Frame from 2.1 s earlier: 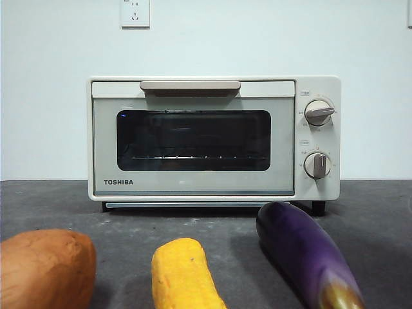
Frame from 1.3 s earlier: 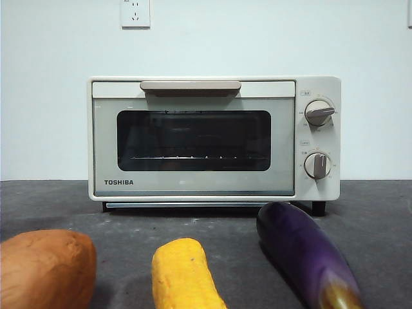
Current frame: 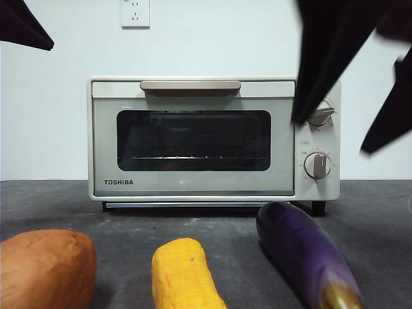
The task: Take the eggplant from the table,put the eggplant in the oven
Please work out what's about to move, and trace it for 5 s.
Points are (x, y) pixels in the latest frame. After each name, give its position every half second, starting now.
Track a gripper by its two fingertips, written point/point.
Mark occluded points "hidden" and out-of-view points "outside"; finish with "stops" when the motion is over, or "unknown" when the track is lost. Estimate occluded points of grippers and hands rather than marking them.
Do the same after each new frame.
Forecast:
purple eggplant: (308, 258) (308, 257) (343, 116) hidden hidden hidden (294, 39) (216, 113) (204, 137) (208, 145) (206, 149)
oven door with glass window: (193, 138) (193, 138) (193, 138) (193, 138) (192, 146) (189, 175) (187, 210) stops
left gripper: (50, 50)/(53, 44) (49, 51)/(53, 44) (97, 52)/(102, 46) (157, 71)/(162, 67) (162, 100)/(169, 97) (126, 93)/(134, 90) (92, 44)/(100, 41) outside outside (6, 94)/(11, 89) (20, 166)/(26, 162)
right gripper: (296, 124)/(365, 153) (263, 269)/(332, 257) (307, 109)/(358, 105) outside outside outside outside (203, 126)/(215, 113) (189, 149)/(203, 136) (186, 155)/(203, 140) (179, 144)/(200, 130)

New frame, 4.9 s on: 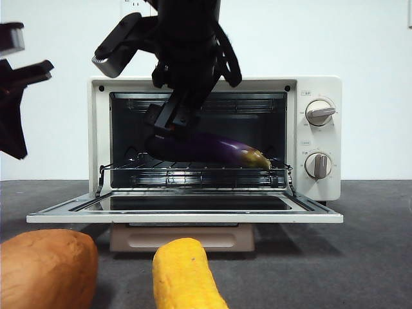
purple eggplant: (206, 149) (206, 149) (206, 149) (206, 148) (209, 141) (209, 139) (210, 141) stops
oven door with glass window: (187, 210) (187, 210) (187, 210) (188, 207) (193, 176) (195, 146) (195, 137) stops
left gripper: (20, 159)/(26, 155) (19, 218)/(27, 214) (34, 242)/(43, 237) (48, 236)/(55, 229) (67, 194)/(73, 188) (93, 142)/(96, 136) (108, 118)/(110, 113) (105, 101)/(107, 95) (79, 66)/(82, 61) (32, 67)/(37, 60) (6, 83)/(12, 76)
right gripper: (179, 144)/(200, 130) outside outside outside outside outside outside outside outside (333, 45)/(336, 51) (329, 81)/(332, 88)

